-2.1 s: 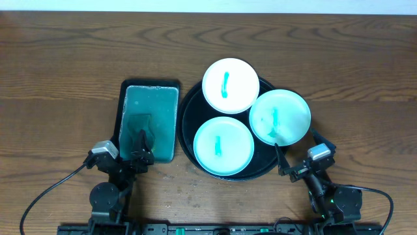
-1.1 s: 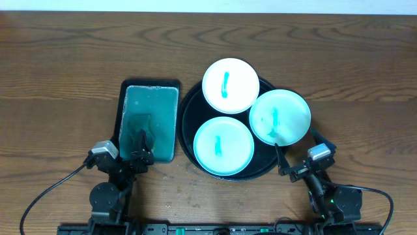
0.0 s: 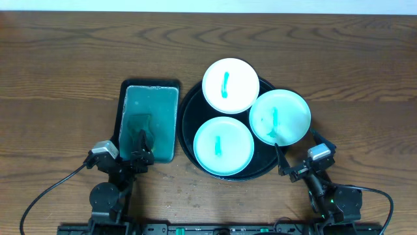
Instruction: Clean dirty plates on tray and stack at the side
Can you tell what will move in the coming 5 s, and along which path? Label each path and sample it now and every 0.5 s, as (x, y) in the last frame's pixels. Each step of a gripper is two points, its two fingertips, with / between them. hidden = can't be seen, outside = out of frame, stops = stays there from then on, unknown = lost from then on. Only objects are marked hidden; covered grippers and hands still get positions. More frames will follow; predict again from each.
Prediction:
green and yellow sponge: (139, 134) (139, 134) (140, 134) (141, 135) (142, 136) (143, 133) (144, 131) (145, 132) (147, 136) stops
robot's left gripper: (117, 136)/(141, 131) (126, 132)/(150, 132) (128, 130)/(153, 124) (131, 143)/(158, 133) (131, 141)/(150, 133) (145, 139)/(147, 138) (143, 129)/(145, 128) (145, 133)/(147, 132) (150, 140)/(152, 140) (148, 141)/(150, 141) (148, 134)/(150, 134)
robot's right gripper: (276, 144)/(309, 130) (277, 142)/(309, 128) (285, 125)/(319, 115) (269, 117)/(291, 115) (254, 130)/(263, 128) (258, 129)/(258, 129) (251, 140)/(251, 140) (250, 153)/(252, 153) (248, 152)/(252, 151) (249, 148)/(258, 147) (251, 148)/(255, 148)

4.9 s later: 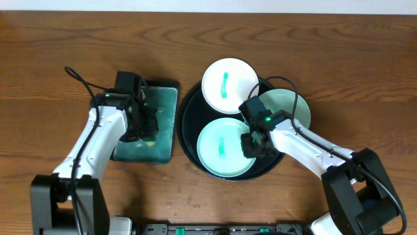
green and yellow sponge: (148, 131) (151, 138) (190, 135) (216, 136) (223, 140) (229, 145) (220, 154) (210, 140) (226, 140) (229, 154) (211, 150)
robot's left gripper: (147, 131)/(149, 131) (149, 142)/(151, 142) (174, 125)/(176, 125) (225, 145)/(227, 145) (206, 148)/(208, 147) (239, 150)/(241, 150) (221, 159)/(223, 158) (199, 141)/(201, 141) (229, 143)/(231, 143) (237, 159)/(239, 158) (208, 161)/(210, 161)
robot's right gripper: (248, 151)/(258, 150) (255, 146)/(255, 146) stops

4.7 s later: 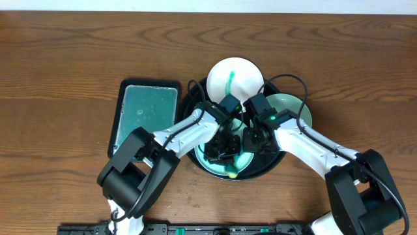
mint green plate: (224, 146) (224, 145) (223, 145) (216, 122) (207, 94) (166, 92) (139, 82) (140, 67) (148, 64) (150, 64) (152, 65)
green and yellow sponge: (229, 161) (199, 143) (161, 122) (147, 126) (141, 136) stops
robot's left gripper: (230, 166)/(232, 166) (195, 147)/(197, 147) (154, 117)/(156, 116) (132, 135)/(147, 130) (114, 131)/(141, 120) (105, 140)/(134, 127) stops
robot's right gripper: (253, 146)/(253, 146) (252, 147)/(252, 147) (250, 145)/(255, 145) (253, 144)/(253, 144) (238, 88)/(238, 88) (175, 80)/(175, 80) (161, 70)/(161, 70) (163, 60)/(163, 60) (166, 59)/(166, 59) (166, 59)/(166, 59) (176, 63)/(176, 63)

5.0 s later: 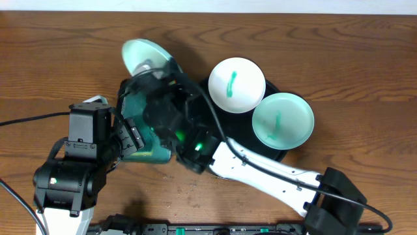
mint green plate: (152, 65) (223, 80) (293, 94) (349, 107) (345, 110) (341, 113) (338, 115) stops
mint green plate: (283, 121) (283, 121) (283, 121) (283, 121) (283, 120) (283, 119) (278, 121) (252, 132) (232, 141) stops
robot's left gripper: (106, 139)/(135, 127) (106, 139)/(135, 127) (106, 139)/(135, 127) (106, 139)/(135, 127) (106, 139)/(135, 127) (106, 139)/(135, 127) (106, 139)/(135, 127) (106, 139)/(135, 127) (106, 139)/(135, 127) (109, 139)/(137, 127) (125, 135)/(145, 128)
robot's right gripper: (176, 63)/(176, 63) (198, 77)/(198, 77) (345, 82)/(345, 82) (371, 130)/(371, 130) (343, 122)/(355, 134) (309, 115)/(321, 120) (307, 127)/(307, 127) (279, 131)/(279, 131) (254, 136)/(262, 137) (256, 119)/(264, 117) (257, 122)/(265, 121)

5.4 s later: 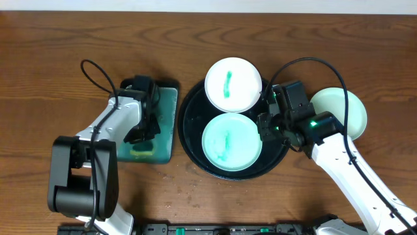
green and yellow sponge: (143, 137) (144, 137) (145, 139) (141, 129) (142, 127) (190, 118) (209, 131) (216, 139) (233, 140) (222, 150) (210, 140)
robot's left gripper: (140, 138)/(144, 137) (141, 138)/(154, 135) (145, 140)/(147, 140) (136, 124)/(138, 123) (141, 126)/(143, 125) (192, 120)/(194, 120) (220, 143)/(221, 143) (220, 138)/(222, 138) (241, 147)/(242, 147) (220, 155)/(221, 155) (200, 142)/(201, 141)
robot's right gripper: (258, 124)/(265, 123) (259, 126)/(266, 125) (270, 128)/(278, 128) (266, 125)/(282, 125) (257, 138)/(260, 137) (255, 138)/(255, 138) (255, 138)/(255, 138) (255, 139)/(255, 139) stops

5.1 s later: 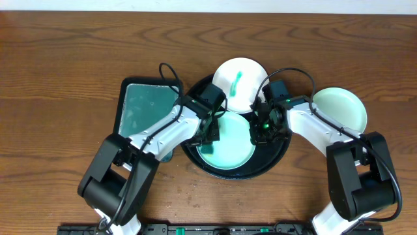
green and yellow sponge: (208, 138) (224, 138) (239, 137) (238, 136) (215, 134) (202, 139) (226, 151) (199, 139) (156, 121) (152, 131) (150, 138)
robot's left gripper: (204, 140)/(206, 140) (231, 133)/(233, 132) (246, 138)/(248, 138) (241, 141)/(243, 141) (204, 132)/(206, 131) (192, 143)/(194, 143) (235, 152)/(236, 153) (225, 150)/(227, 150) (152, 121)/(154, 121) (138, 122)/(153, 118) (124, 128)/(148, 121)
robot's right gripper: (253, 141)/(253, 141) (253, 140)/(253, 140) (253, 140)/(253, 140) (253, 140)/(253, 140) (253, 140)/(253, 140) (249, 141)/(249, 141) (256, 138)/(256, 138) (256, 138)/(256, 138) (256, 138)/(256, 138) (255, 136)/(255, 136) (251, 94)/(251, 94)

